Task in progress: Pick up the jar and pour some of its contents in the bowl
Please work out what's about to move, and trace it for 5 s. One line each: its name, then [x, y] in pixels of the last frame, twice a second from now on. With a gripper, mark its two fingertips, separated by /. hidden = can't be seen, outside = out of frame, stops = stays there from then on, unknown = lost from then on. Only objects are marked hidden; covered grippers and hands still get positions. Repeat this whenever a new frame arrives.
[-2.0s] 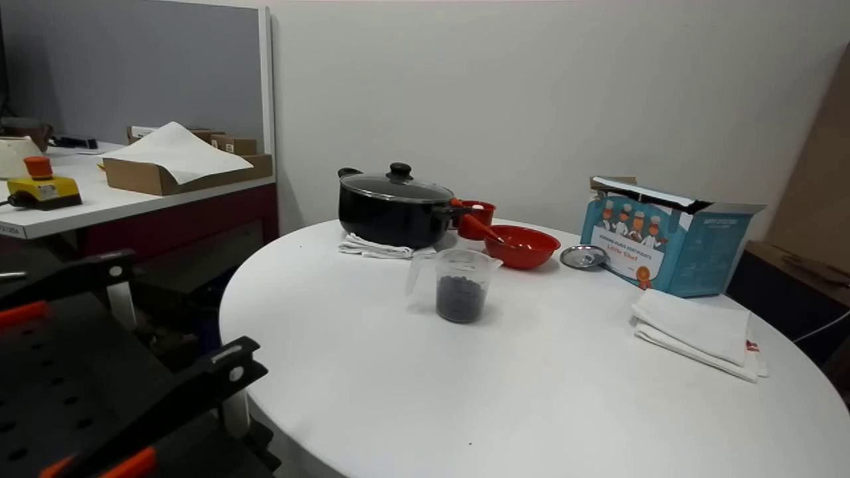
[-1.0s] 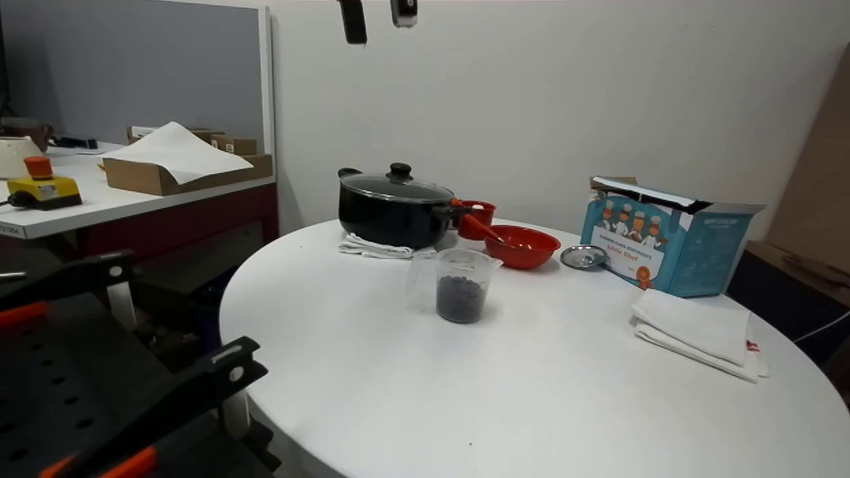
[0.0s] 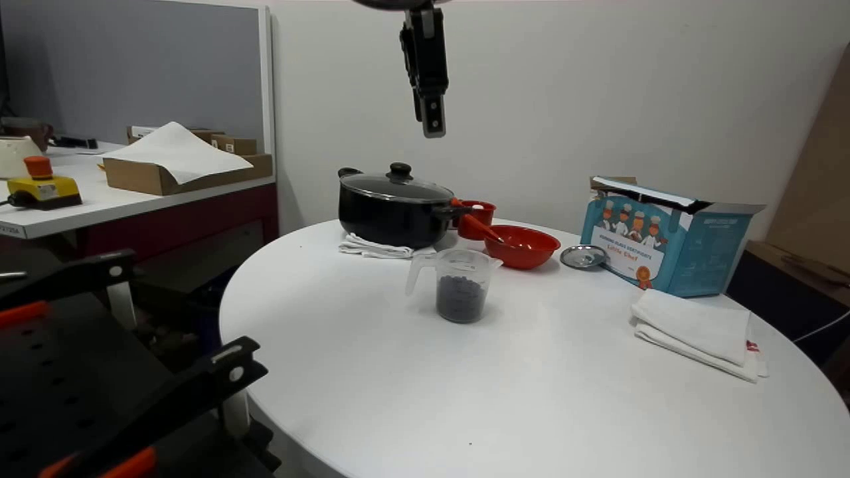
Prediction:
clear plastic measuring jug: [458, 284] [458, 284] [458, 284] [458, 284] [459, 284] [460, 275] [463, 247] [473, 205] [483, 163] [496, 152] [503, 155]
gripper: [436, 138]/[426, 123] [443, 190]/[438, 168] [435, 241]/[433, 217] [422, 277]/[423, 251] [419, 286]/[419, 270] [417, 277]/[417, 269] [422, 259]/[419, 252] [453, 209]/[446, 205] [457, 149]/[451, 147] [475, 146]/[470, 144] [476, 150]/[471, 146]

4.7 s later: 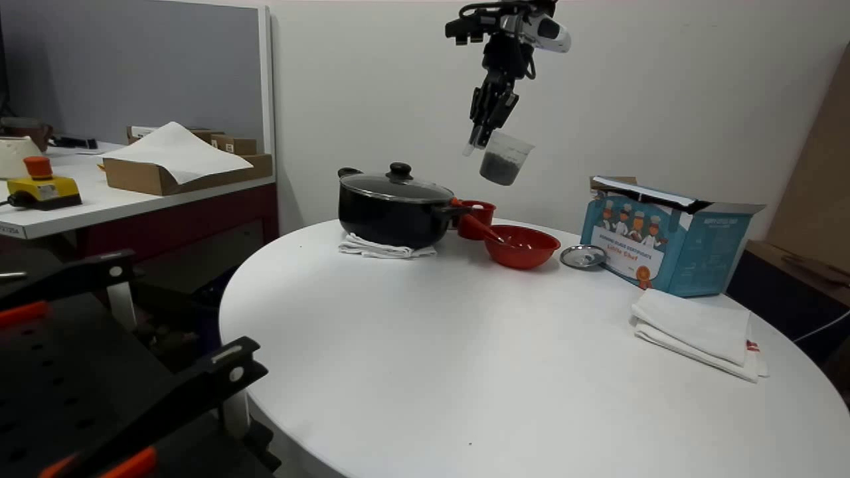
clear plastic measuring jug: [503, 157] [502, 153] [501, 152] [496, 165] [488, 173] [491, 172] [492, 171] [496, 168] stops
gripper: [480, 150]/[475, 148] [473, 144]/[469, 139] [483, 141]/[482, 135] [477, 155]/[478, 149] [468, 158]/[472, 154] [479, 155]/[484, 151] [480, 151]/[486, 148] [491, 142]/[498, 139] [498, 137]/[506, 135] [494, 138]/[502, 136] [492, 143]/[499, 140]

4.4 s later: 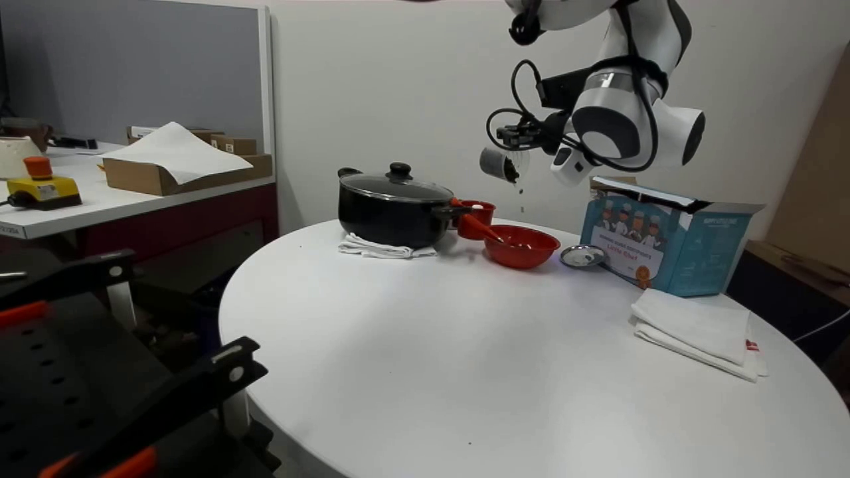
clear plastic measuring jug: [503, 163] [501, 169] [499, 175] [495, 178] [486, 175] [497, 167] [504, 158] [496, 151] [508, 157] stops
gripper: [495, 138]/[503, 135] [492, 142]/[500, 140] [491, 148]/[498, 145] [484, 158]/[492, 155] [476, 151]/[485, 147] [493, 141]/[503, 136] [488, 128]/[498, 124] [477, 126]/[486, 121] [492, 131]/[502, 126] stops

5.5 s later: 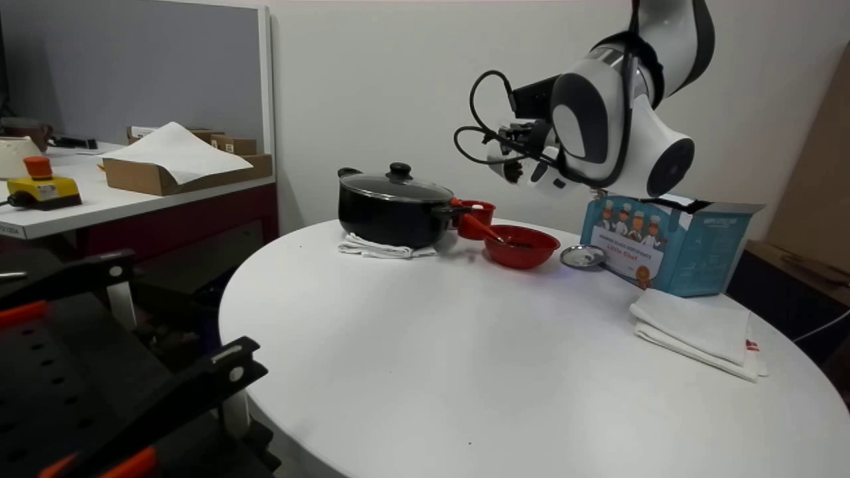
clear plastic measuring jug: [513, 161] [515, 161] [513, 163] [510, 166] [515, 164] [516, 163] [515, 159] [513, 153] [512, 147] [517, 143] [523, 139]
gripper: [497, 135]/[507, 132] [500, 134]/[510, 130] [499, 137]/[509, 134] [496, 138]/[507, 135] [501, 135]/[512, 133] [501, 134]/[512, 131] [510, 131]/[521, 128] [514, 122]/[525, 118] [494, 123]/[503, 117] [479, 129]/[485, 123] [485, 136]/[488, 130]

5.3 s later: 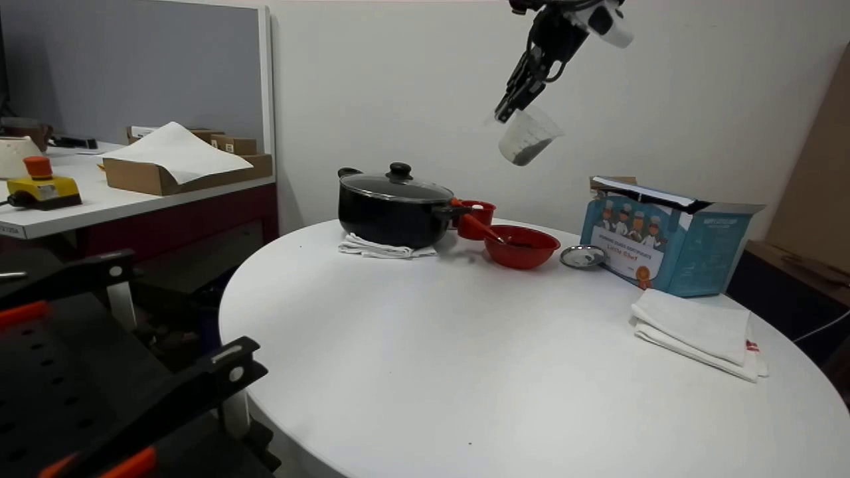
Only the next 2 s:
clear plastic measuring jug: [526, 137] [573, 170] [619, 203] [584, 254] [535, 309]
gripper: [500, 124]/[499, 118] [547, 105]/[540, 102] [590, 192]/[577, 190] [551, 292]/[540, 288] [493, 315]/[485, 308]

